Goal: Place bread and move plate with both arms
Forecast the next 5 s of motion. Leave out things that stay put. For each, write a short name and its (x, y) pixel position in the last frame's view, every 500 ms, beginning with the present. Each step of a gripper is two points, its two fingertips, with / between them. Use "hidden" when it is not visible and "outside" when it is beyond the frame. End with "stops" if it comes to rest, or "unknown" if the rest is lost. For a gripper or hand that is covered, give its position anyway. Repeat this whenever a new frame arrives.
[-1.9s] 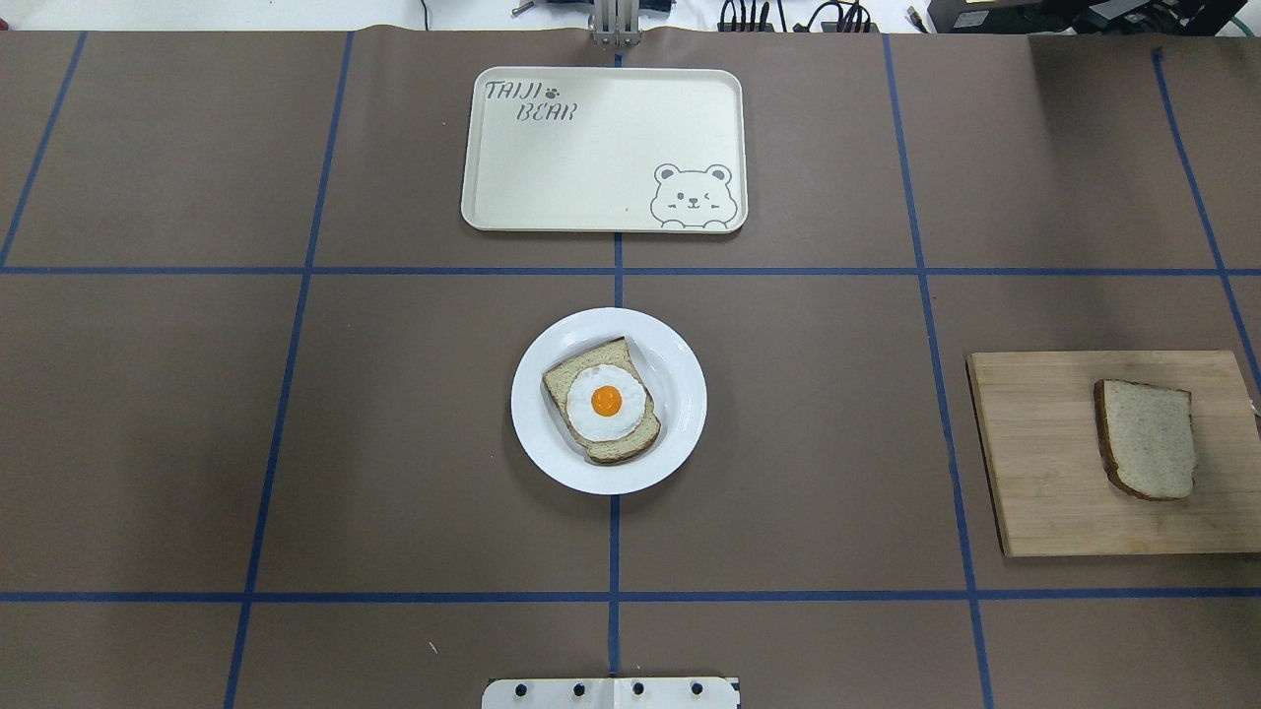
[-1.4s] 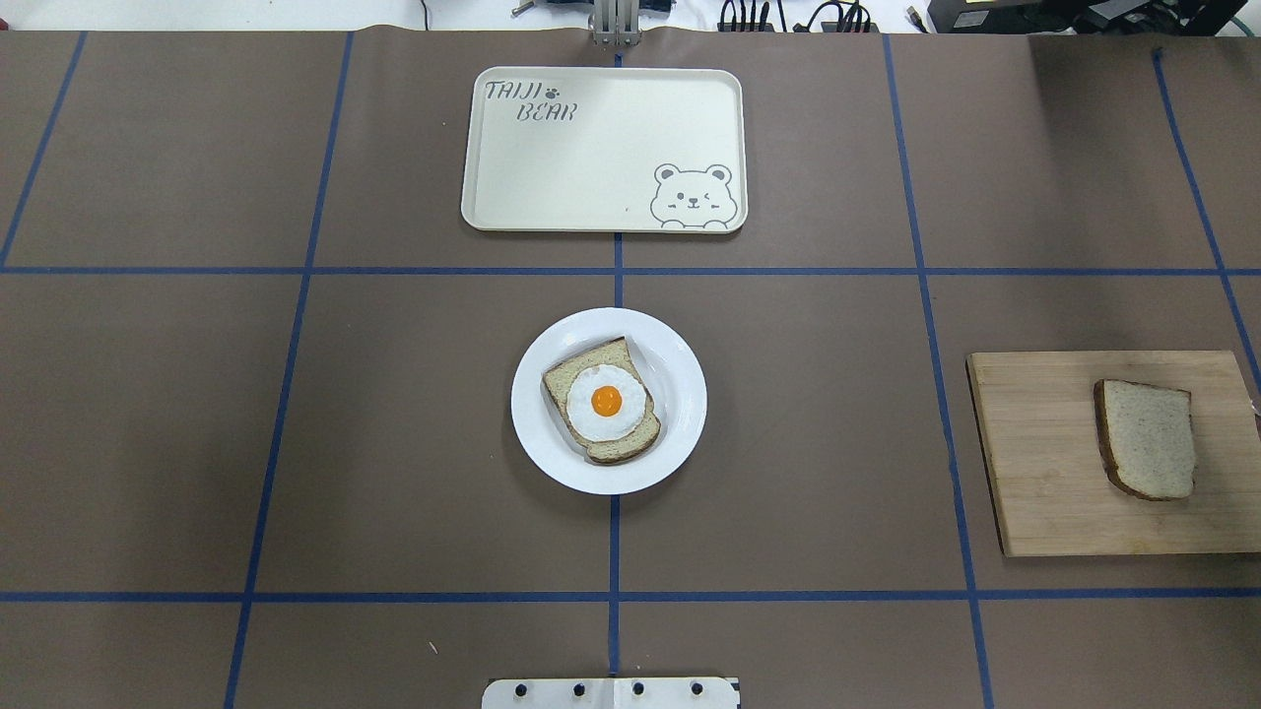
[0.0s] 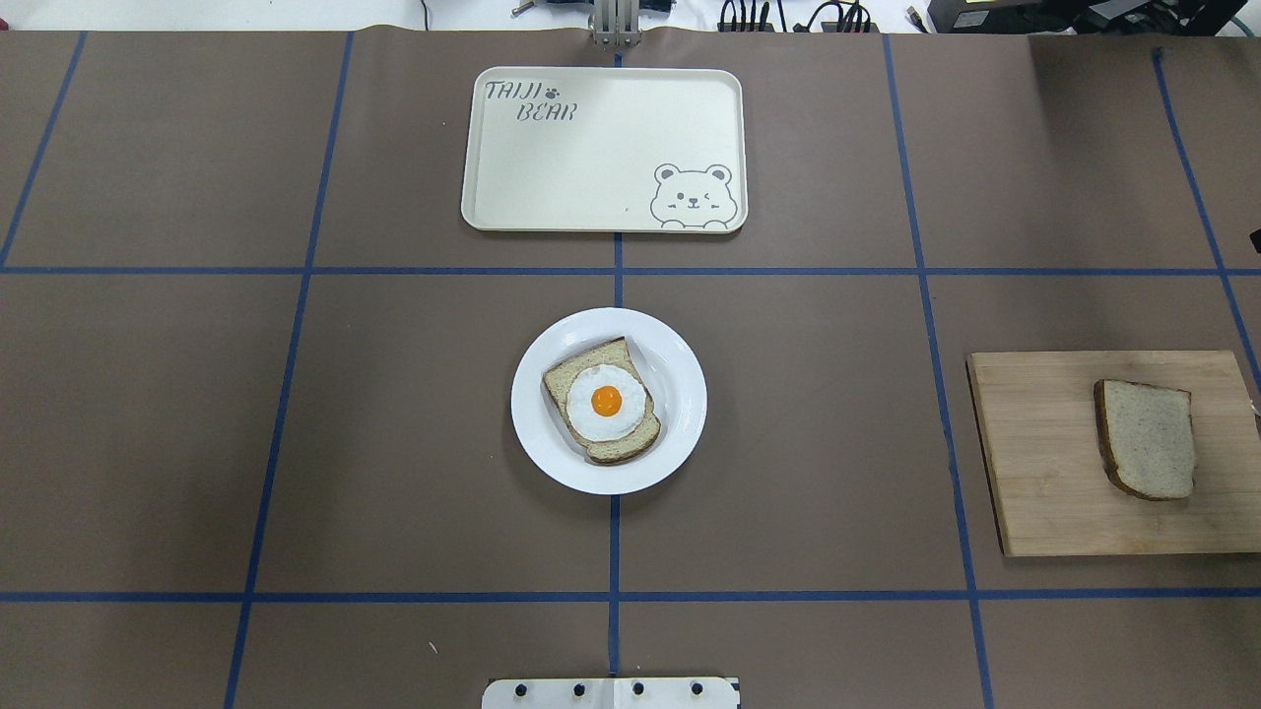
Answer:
plain bread slice: (1145, 439) (1145, 439) (1145, 439) (1145, 439) (1145, 439) (1145, 439) (1145, 439) (1142, 439) (1139, 438) (1133, 431) (1120, 402)
robot's right gripper: (1259, 244)/outside (1245, 253)/outside (1257, 278)/outside (1253, 321)/outside (1188, 362)/(1258, 368) (1161, 394)/(1219, 405) (1163, 416)/(1213, 426) (1172, 424)/(1196, 428) (1183, 424)/(1184, 425) (1180, 411)/(1182, 411) (1169, 376)/(1171, 377)

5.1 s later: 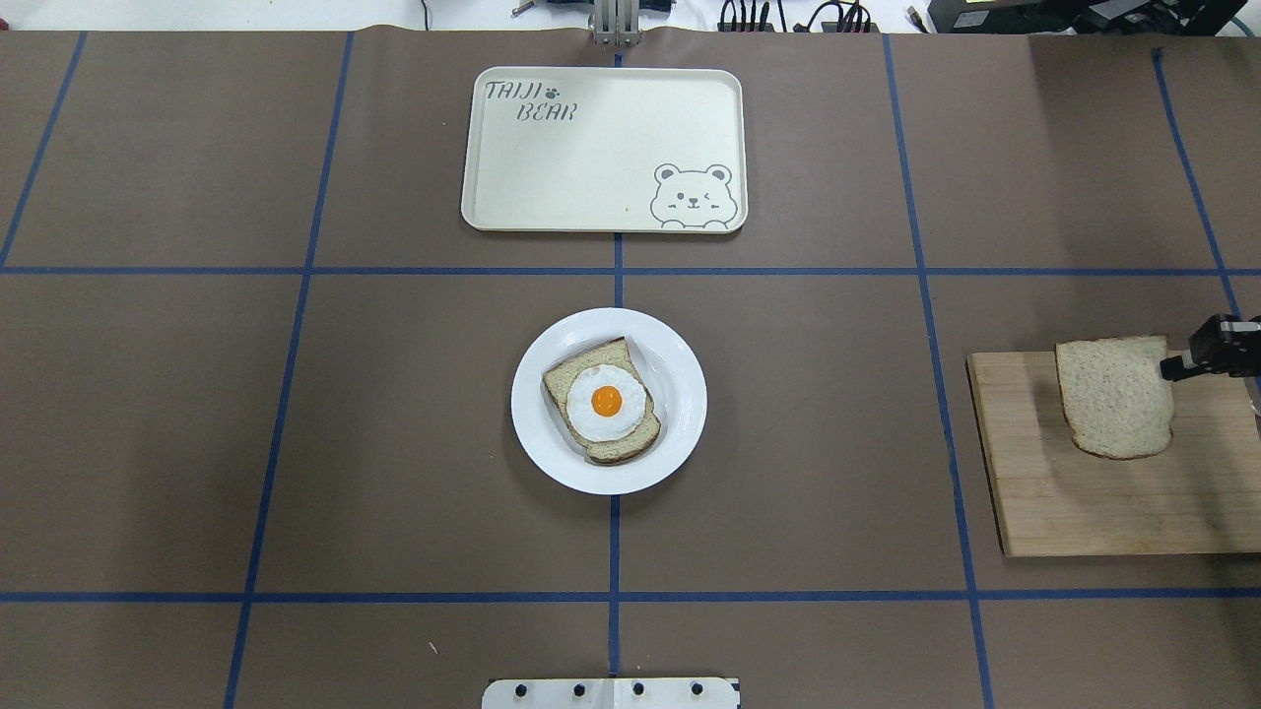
plain bread slice: (1117, 396) (983, 295) (853, 313) (724, 344) (615, 372) (613, 384) (612, 397) stops
robot's right gripper: (1160, 365)/(1161, 366) (1056, 276)/(1057, 277) (885, 247)/(886, 248) (724, 295)/(726, 296) (655, 355)/(657, 356) (657, 373)/(658, 373) (640, 376)/(642, 376) stops

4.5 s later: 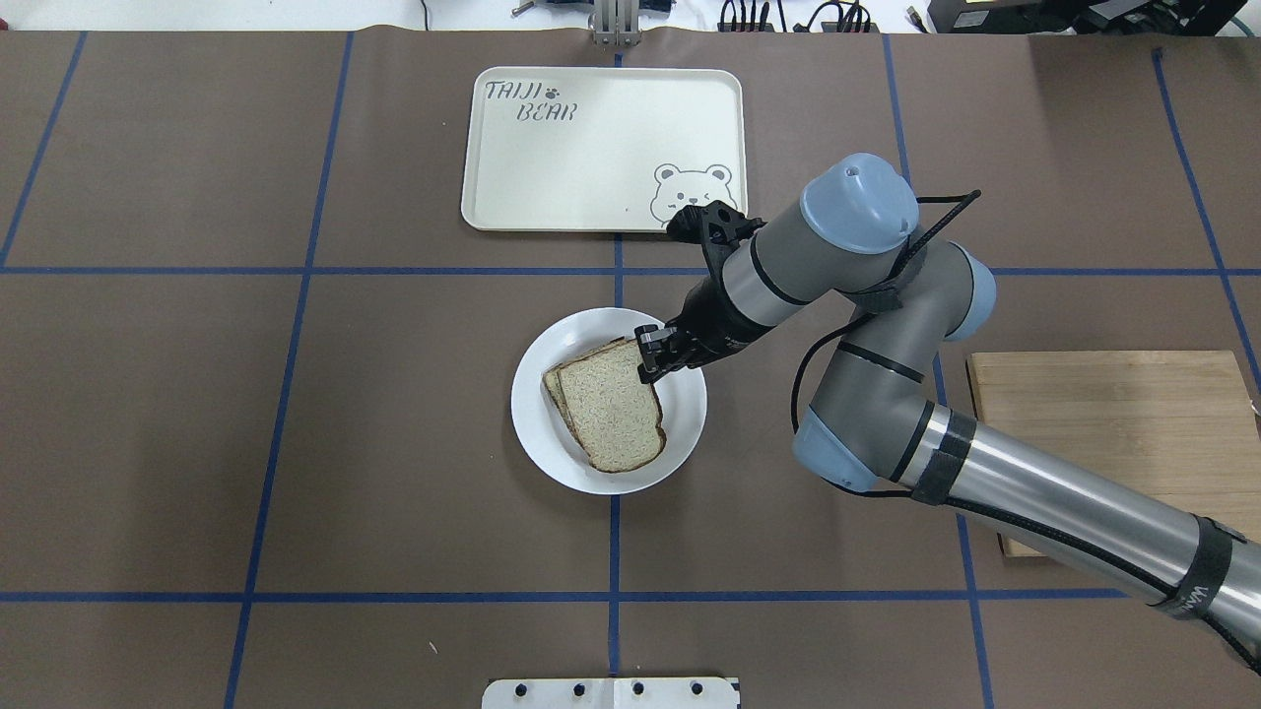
robot's left gripper: outside outside outside outside (15, 235)/(87, 216) (160, 274)/(229, 253) (319, 348)/(388, 325) (421, 367)/(479, 332) (455, 372)/(499, 331) (472, 412)/(510, 377) (496, 434)/(529, 406)
robot's right gripper: (645, 377)/(646, 377) (642, 378)/(647, 377) (625, 377)/(664, 375) (675, 324)/(723, 327) (818, 242)/(877, 256) (957, 207)/(1019, 209) (1107, 219)/(1174, 213) (1144, 233)/(1214, 227) stops

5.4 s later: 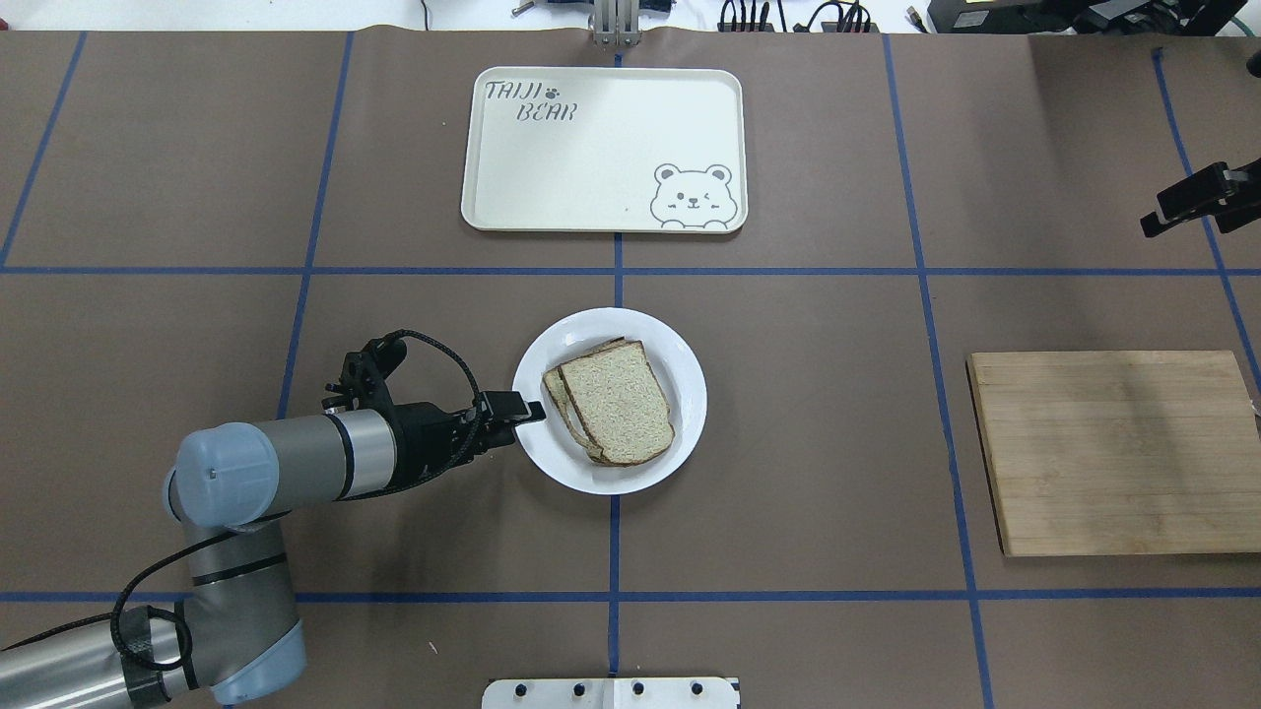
plain bread slice: (617, 404) (617, 404) (618, 403) (629, 401) (637, 402) (648, 397) (642, 337) (633, 265) (624, 201) (614, 140) (610, 121)
white round plate: (609, 400) (609, 400) (610, 400) (620, 400) (626, 403) (631, 396) (624, 340) (616, 276) (609, 215) (601, 156) (598, 137)
bread slice with egg topping: (601, 402) (601, 402) (602, 402) (612, 400) (618, 403) (625, 399) (618, 347) (610, 284) (604, 224) (600, 167) (598, 149)
fried egg: hidden hidden hidden (619, 402) (624, 405) (629, 399) (622, 346) (614, 282) (608, 222) (603, 163) (600, 145)
robot's left gripper: (517, 438)/(545, 416) (526, 440)/(551, 420) (533, 439)/(558, 420) (543, 441)/(555, 432) (552, 444)/(555, 442) (560, 432)/(563, 430) (549, 375)/(550, 373) (546, 306)/(547, 303) (563, 235)/(564, 231) (564, 199)/(564, 196) (565, 196)/(565, 193)
robot's right gripper: (1148, 229)/(1218, 225) (1148, 230)/(1217, 225) (1148, 229)/(1217, 225) (1148, 228)/(1218, 224) (1148, 228)/(1218, 224) (1147, 227)/(1216, 223) (1149, 222)/(1218, 218) (1157, 216)/(1226, 212) (1173, 235)/(1244, 230) stops

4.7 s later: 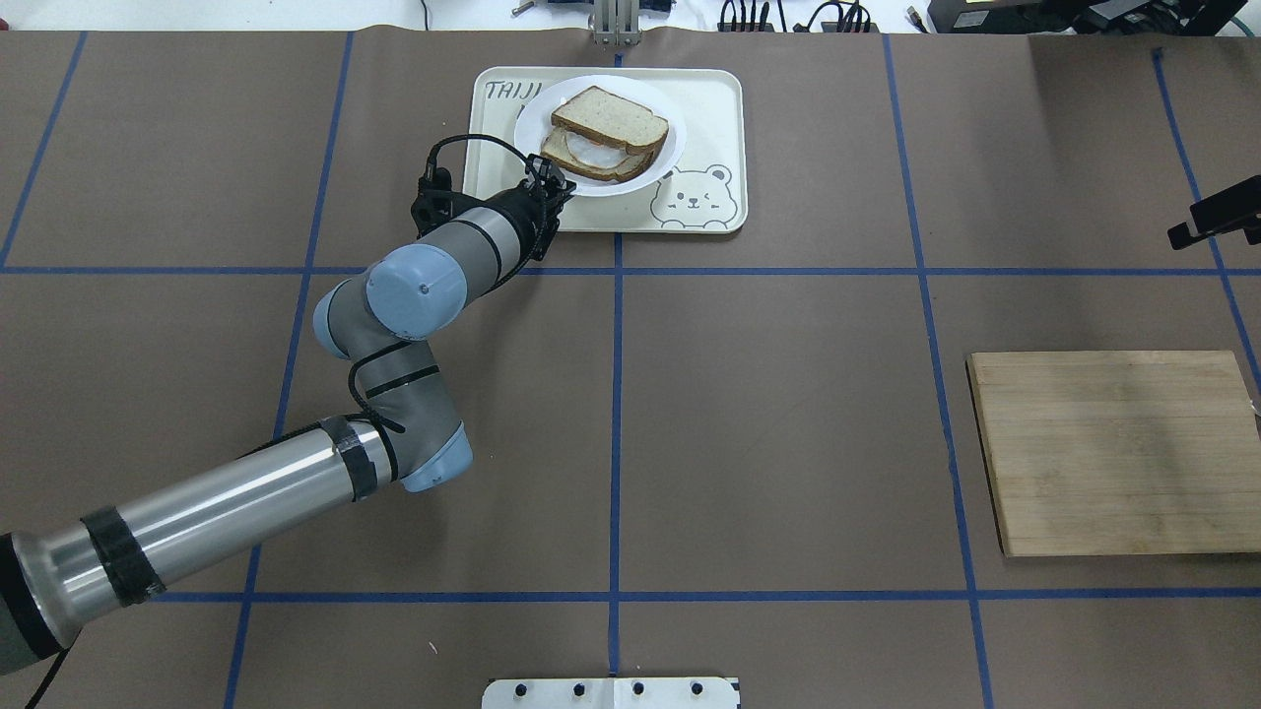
robot's left gripper: (567, 195)/(568, 192) (564, 197)/(564, 194) (572, 209)/(576, 177) (542, 244)/(551, 178) (454, 280)/(475, 222) (287, 251)/(337, 226) (77, 176)/(153, 186) outside outside outside outside
robot's right gripper: (1175, 240)/(1246, 235) (1174, 239)/(1244, 233) (1171, 236)/(1241, 231) (1171, 235)/(1241, 230) (1169, 233)/(1240, 227) (1170, 228)/(1240, 222) (1173, 222)/(1244, 215) (1191, 223)/outside (1212, 255)/outside (1212, 259)/outside (1197, 242)/outside

